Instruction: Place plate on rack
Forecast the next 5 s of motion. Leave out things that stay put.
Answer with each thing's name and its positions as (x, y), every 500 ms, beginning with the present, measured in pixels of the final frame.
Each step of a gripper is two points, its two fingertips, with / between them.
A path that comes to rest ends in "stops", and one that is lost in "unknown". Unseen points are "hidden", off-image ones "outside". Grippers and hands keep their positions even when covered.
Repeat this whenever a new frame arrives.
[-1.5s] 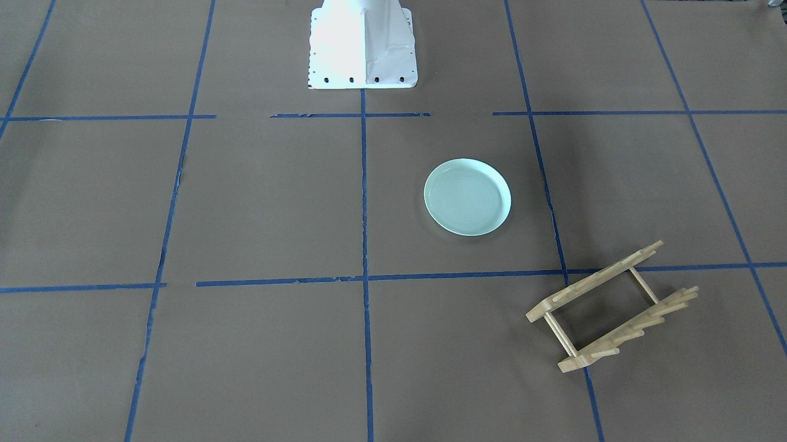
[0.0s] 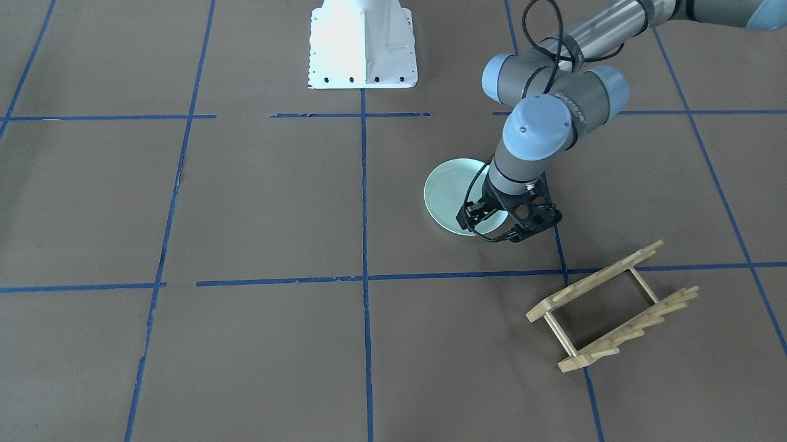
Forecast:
pale green round plate: (467, 196) (467, 196) (470, 196) (473, 196) (476, 196) (470, 197) (503, 217) (546, 240) (591, 266) (637, 292) (643, 300)
robot's left gripper: (509, 211)/(471, 227) (468, 208)/(430, 224) (455, 205)/(421, 218) (454, 205)/(424, 217) (442, 211)/(435, 214) (434, 209)/(433, 210) (444, 208)/(443, 208) (505, 221)/(504, 221) (586, 247)/(585, 246) (626, 256)/(626, 255) (649, 269)/(648, 268)

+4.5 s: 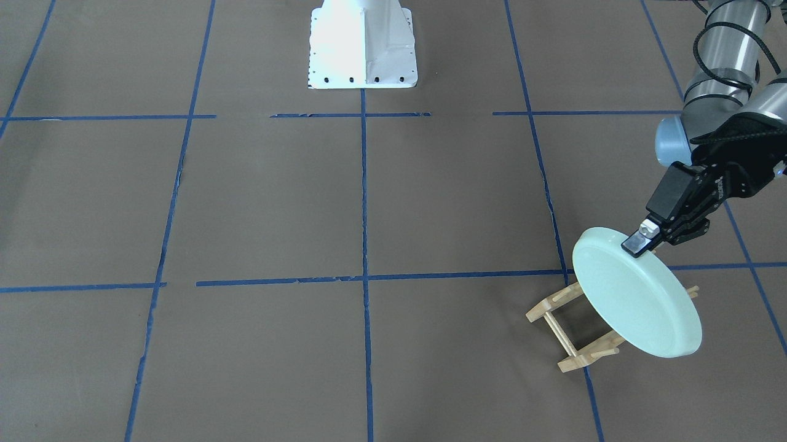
pale green round plate: (637, 292) (643, 300) (649, 307) (655, 314) (639, 312) (622, 310) (614, 308) (609, 306) stops
robot's left gripper: (626, 256)/(626, 255) (649, 269)/(648, 268) (651, 279)/(650, 278) (648, 284)/(647, 283) (631, 285)/(631, 284) (612, 284)/(611, 284) (605, 283)/(604, 282) (599, 283)/(598, 282) (600, 286)/(599, 285) (602, 290)/(597, 285) (613, 286)/(598, 266)

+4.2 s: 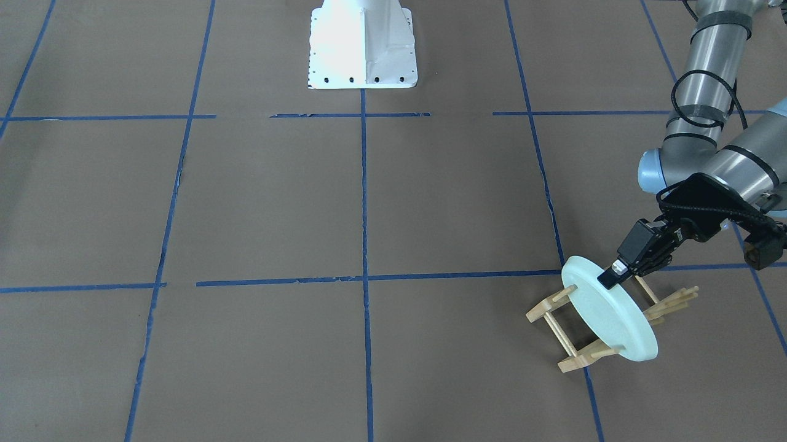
robot's left gripper: (600, 287)/(599, 287) (607, 291)/(596, 279) (622, 279)/(607, 256) (690, 264)/(668, 240) outside/(762, 233) outside outside outside outside outside outside

